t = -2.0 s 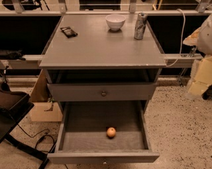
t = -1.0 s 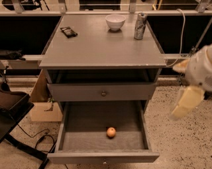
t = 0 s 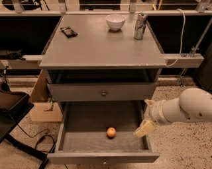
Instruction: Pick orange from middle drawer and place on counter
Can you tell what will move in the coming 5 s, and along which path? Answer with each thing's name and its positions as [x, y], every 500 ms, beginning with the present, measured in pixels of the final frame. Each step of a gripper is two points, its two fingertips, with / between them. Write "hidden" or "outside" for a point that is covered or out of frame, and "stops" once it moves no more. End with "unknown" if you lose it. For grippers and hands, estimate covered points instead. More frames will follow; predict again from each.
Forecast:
robot gripper with yellow fingers: [135, 135]/[145, 101] [133, 135]/[144, 102] [127, 133]/[139, 103] [121, 136]/[131, 107] [116, 140]/[123, 111] [113, 142]/[118, 113] [110, 144]/[113, 116] [109, 143]/[112, 119] [107, 138]/[109, 125] [105, 137]/[106, 127] [106, 136]/[106, 126]

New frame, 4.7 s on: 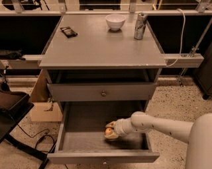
orange: [110, 132] [111, 131] [116, 121] [124, 102] [126, 76] [124, 56] [123, 49] [119, 42] [109, 37] [99, 37] [90, 41]
robot gripper with yellow fingers: [105, 137]/[106, 127] [106, 135]/[107, 125] [111, 126]/[112, 115] [119, 108]/[119, 96] [120, 82]/[121, 70] [118, 61]/[119, 49] [116, 54]/[117, 43] [112, 46]/[114, 36] [103, 40]/[105, 31] [92, 38]/[96, 31] [83, 42]/[87, 35]

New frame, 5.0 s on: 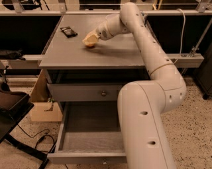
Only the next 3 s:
robot gripper with yellow fingers: [83, 42]/[87, 35] [82, 43]/[86, 35] [82, 45]/[87, 34] [81, 47]/[89, 33] [81, 49]/[93, 30] [90, 44]/[101, 24] [106, 37]/[115, 17]

